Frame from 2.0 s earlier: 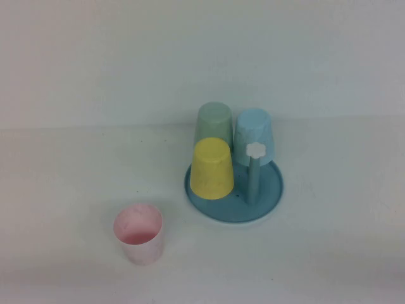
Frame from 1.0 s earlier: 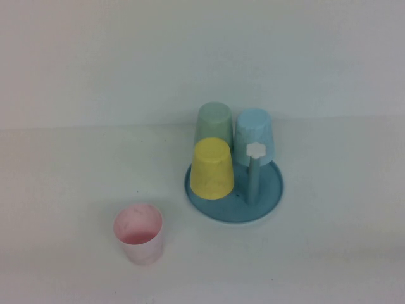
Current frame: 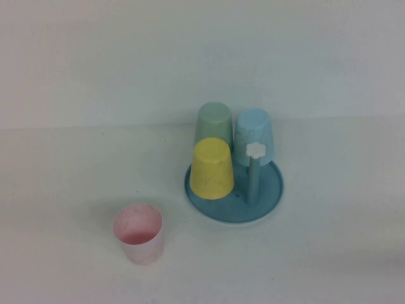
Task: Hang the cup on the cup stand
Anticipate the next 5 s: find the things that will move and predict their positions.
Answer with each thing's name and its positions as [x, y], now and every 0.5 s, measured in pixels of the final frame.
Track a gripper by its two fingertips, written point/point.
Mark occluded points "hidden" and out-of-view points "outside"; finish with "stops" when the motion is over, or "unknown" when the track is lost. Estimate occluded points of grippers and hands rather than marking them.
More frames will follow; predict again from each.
pink cup: [139, 234] [139, 234] [139, 234] [139, 234] [139, 234] [148, 230] [208, 214] [309, 213] [365, 221] [369, 226] [373, 221]
robot's left gripper: outside [66, 175]/[90, 175] [131, 202]/[150, 207] [141, 194]/[160, 203] [134, 213]/[153, 222] [145, 227]/[150, 230] [214, 203]/[214, 203] [329, 230]/[330, 231] [374, 227]/[375, 228] [380, 239]/[381, 239] [390, 238]/[391, 238]
robot's right gripper: outside outside outside outside outside outside outside outside outside [394, 261]/outside [378, 262]/[392, 204]

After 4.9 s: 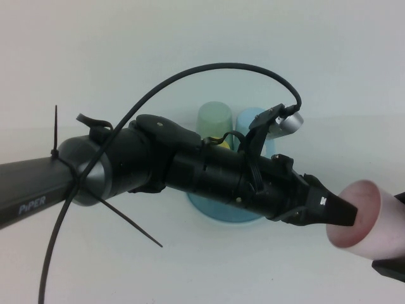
pink cup: [373, 222] [373, 220] [373, 219] [377, 217] [381, 216] [382, 211] [382, 207] [382, 206] [376, 203] [351, 171] [303, 110]
robot's left gripper: [388, 238]/[389, 238] [392, 237]/[393, 237] [385, 233]/[398, 234] [331, 212]/[342, 213] [377, 217]/[393, 232] [391, 214]/outside [398, 225]/outside outside outside [390, 199]/[391, 199] [319, 89]/[320, 89]
robot's right gripper: [378, 262]/[393, 204] [379, 259]/[390, 207] [377, 257]/[389, 206] [378, 254]/[390, 203] [384, 256]/[397, 208] [383, 245]/[398, 198] [383, 243]/[398, 196] [383, 243]/[398, 196] [381, 243]/[398, 193] [379, 229]/[403, 174] [383, 197]/outside

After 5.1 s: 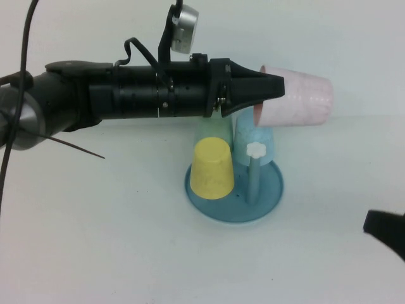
pink cup: [293, 97] [290, 98] [287, 100] [282, 101] [326, 123] [320, 113] [306, 92] [299, 70] [314, 47] [339, 36] [342, 23]
robot's left gripper: [312, 93]/[312, 92] [311, 93]/[311, 92] [304, 88]/[305, 87] [306, 87]/[306, 87] [355, 110]/[355, 110] [348, 99]/[349, 98] [327, 79]/[327, 78] [323, 43]/[324, 42] [333, 27]/[334, 26] [372, 14]/[373, 12] outside
robot's right gripper: [373, 216]/outside [385, 227]/[400, 250] outside outside outside [399, 162]/[400, 207] [359, 80]/[365, 129] [347, 45]/[353, 95] [343, 28]/[347, 78] [353, 5]/[353, 60] outside/[351, 49]

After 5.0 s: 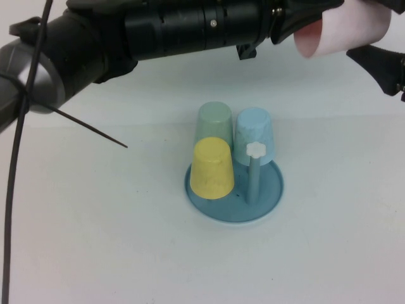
pink cup: [342, 23] [355, 6] [355, 8] [357, 7] [350, 20] [300, 96] [262, 125] [261, 136] [262, 153] [261, 160] [259, 165]
robot's left gripper: outside outside outside outside [226, 24]/[227, 24] [128, 59]/[128, 59] [22, 88]/[23, 88] [4, 90]/[5, 90] outside outside outside
robot's right gripper: outside/[351, 49] outside/[355, 17] outside/[357, 11] outside/[366, 9] outside/[372, 10] [284, 92]/[309, 78] [247, 129]/[268, 105] [245, 141]/[269, 120] [247, 161]/[269, 141] [247, 162]/[273, 140] [256, 105]/[287, 79]

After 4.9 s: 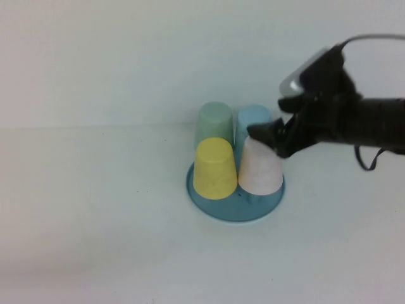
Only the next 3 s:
robot's right gripper: [251, 131]/[279, 108] outside outside outside outside outside outside

